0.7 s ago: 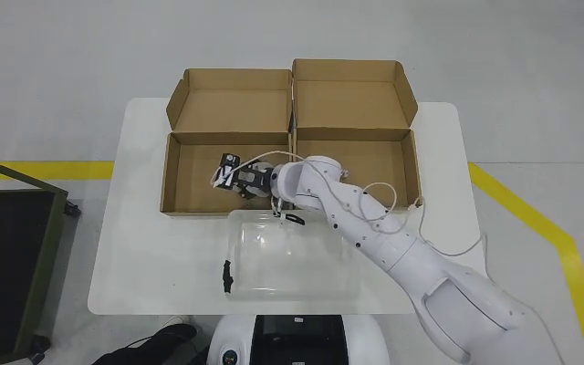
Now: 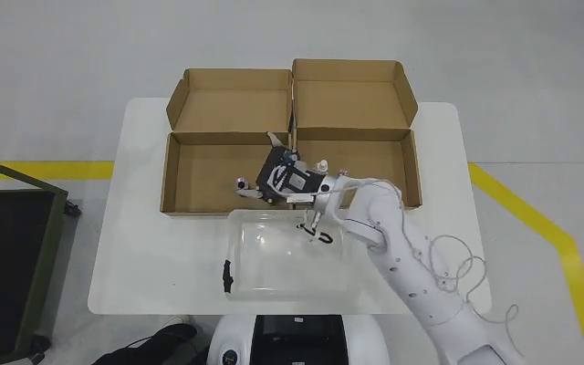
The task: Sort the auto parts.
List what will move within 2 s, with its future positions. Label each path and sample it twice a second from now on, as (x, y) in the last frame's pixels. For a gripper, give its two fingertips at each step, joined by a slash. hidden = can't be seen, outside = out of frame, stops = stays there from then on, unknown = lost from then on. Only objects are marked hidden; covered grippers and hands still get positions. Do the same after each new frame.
robot's right gripper: (239, 195)/(268, 137) (310, 184)/(356, 132) (371, 192)/(430, 153) (393, 198)/(455, 162) (393, 198)/(455, 162)

